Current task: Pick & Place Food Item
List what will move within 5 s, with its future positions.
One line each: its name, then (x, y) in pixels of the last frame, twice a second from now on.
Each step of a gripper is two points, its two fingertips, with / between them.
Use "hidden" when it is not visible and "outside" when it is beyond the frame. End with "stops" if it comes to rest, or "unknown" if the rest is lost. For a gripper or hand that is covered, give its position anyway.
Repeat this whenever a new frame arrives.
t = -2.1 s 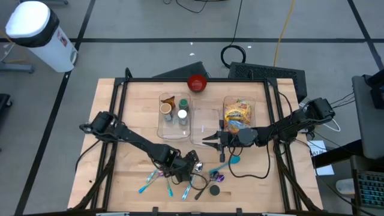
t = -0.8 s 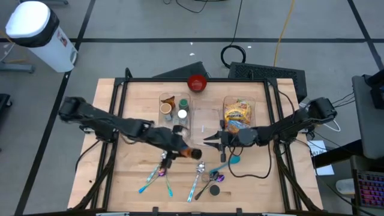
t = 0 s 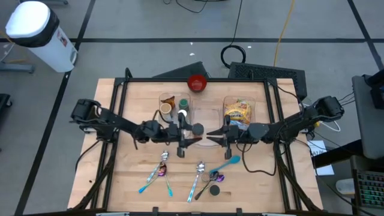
orange spice jar with black lid: (197, 130) (203, 134) (204, 131) (205, 129) (205, 132) (206, 134) (206, 136) (206, 138) (205, 139) hidden hidden
robot's left gripper: (202, 130)/(202, 139) (206, 133)/(206, 141) (207, 129)/(207, 138) (207, 128)/(207, 136) (207, 127)/(207, 136) (207, 139)/(207, 152) (200, 128)/(200, 145) (207, 131)/(206, 148) (209, 132)/(208, 144) (193, 122)/(193, 132) (170, 117)/(172, 125)
robot's right gripper: (206, 136)/(207, 134) (207, 138)/(207, 129) (207, 140)/(208, 124) (203, 135)/(204, 124) (199, 135)/(199, 128) (202, 136)/(202, 130) (204, 146)/(204, 140) (204, 145)/(203, 139) (204, 145)/(204, 139) (210, 147)/(210, 136) (219, 145)/(218, 132)

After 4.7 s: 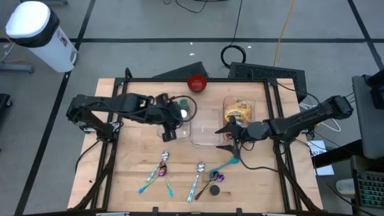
robot's left gripper: (179, 113)/(181, 123) (170, 119)/(173, 126) (169, 117)/(172, 124) (165, 114)/(168, 121) (166, 117)/(169, 124) (167, 118)/(170, 126) (166, 115)/(172, 128) (166, 110)/(169, 125) (169, 126)/(166, 144) (163, 127)/(159, 145) (168, 129)/(166, 145)
robot's right gripper: (216, 146)/(215, 133) (220, 145)/(219, 132) (220, 145)/(219, 132) (220, 145)/(219, 132) (219, 145)/(219, 132) (220, 145)/(219, 132) (220, 145)/(219, 132) (228, 161)/(223, 149) (246, 200)/(236, 187) (235, 203)/(231, 190) (221, 197)/(219, 184)

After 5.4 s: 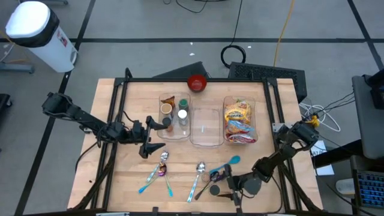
dark spice jar with black lid: (214, 189) (214, 190) (217, 190) (212, 162) (204, 148) (203, 143) (203, 143) (203, 143) (203, 143) hidden hidden
empty clear plastic container: (205, 124) (205, 124) (205, 124) (205, 124) (205, 124) (205, 124) (206, 121) (207, 118) stops
robot's left gripper: (168, 128)/(166, 144) (168, 128)/(166, 144) (168, 129)/(165, 143) (169, 119)/(170, 129) (193, 127)/(195, 139) (203, 131)/(205, 149) (203, 130)/(205, 147) (205, 133)/(205, 148) (202, 135)/(203, 144) (183, 122)/(186, 131) (179, 117)/(184, 124)
robot's right gripper: (217, 196)/(214, 183) (213, 201)/(209, 188) (214, 197)/(212, 191) (208, 169)/(206, 163) (204, 154)/(203, 148) (202, 147)/(201, 140) (202, 149)/(201, 143) (202, 149)/(201, 143) (201, 150)/(200, 141) (212, 151)/(209, 138) (227, 161)/(220, 146)

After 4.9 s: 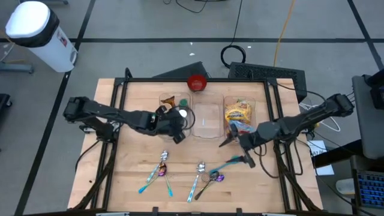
robot's left gripper: (179, 118)/(183, 125) (181, 116)/(185, 122) (181, 117)/(186, 123) (181, 118)/(186, 124) (181, 118)/(187, 125) (184, 118)/(189, 127) (181, 118)/(186, 127) (181, 115)/(185, 122) (180, 115)/(186, 124) (183, 120)/(189, 128) (198, 151)/(198, 164)

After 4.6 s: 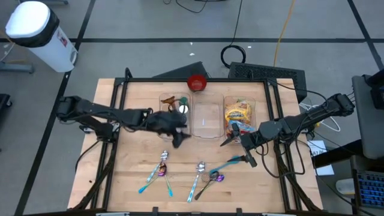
pink salt jar with clear cap: (205, 177) (205, 177) (205, 177) (205, 177) (205, 177) (203, 177) (203, 178) (202, 178) (204, 175) (202, 164) (202, 164)
dark metal spoon: (207, 185) (207, 185) (207, 185) (207, 185) (209, 186) (215, 188) stops
robot's left gripper: (188, 126)/(191, 135) (199, 155)/(198, 168) (197, 139)/(198, 153) (196, 133)/(197, 147) (192, 140)/(193, 154) (191, 142)/(193, 156) (192, 138)/(194, 153) (192, 138)/(194, 153) (196, 148)/(197, 162) (200, 156)/(200, 169) (202, 154)/(203, 167)
robot's right gripper: (227, 161)/(221, 146) (228, 163)/(221, 148) (211, 176)/(206, 162) (219, 177)/(217, 164) (217, 187)/(216, 174) (208, 182)/(209, 169) (204, 188)/(204, 175) (202, 181)/(203, 172) (202, 179)/(203, 170) (201, 169)/(202, 161) (201, 169)/(201, 161)

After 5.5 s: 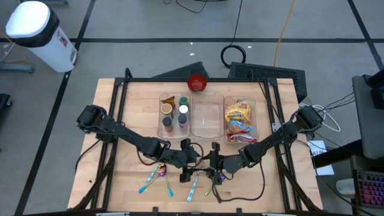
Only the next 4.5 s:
pink salt jar with clear cap: (201, 164) (200, 163) (189, 144) (172, 131) (173, 128) stops
robot's left gripper: (201, 156)/(201, 169) (202, 157)/(202, 165) (191, 141)/(193, 149) (177, 126)/(181, 132) (176, 126)/(179, 131) (177, 125)/(180, 130) (176, 123)/(179, 128) (172, 121)/(177, 129) (174, 120)/(180, 130) (176, 122)/(181, 131)
robot's right gripper: (200, 168)/(200, 160) (199, 168)/(199, 160) (204, 173)/(203, 161) (210, 175)/(208, 164) stops

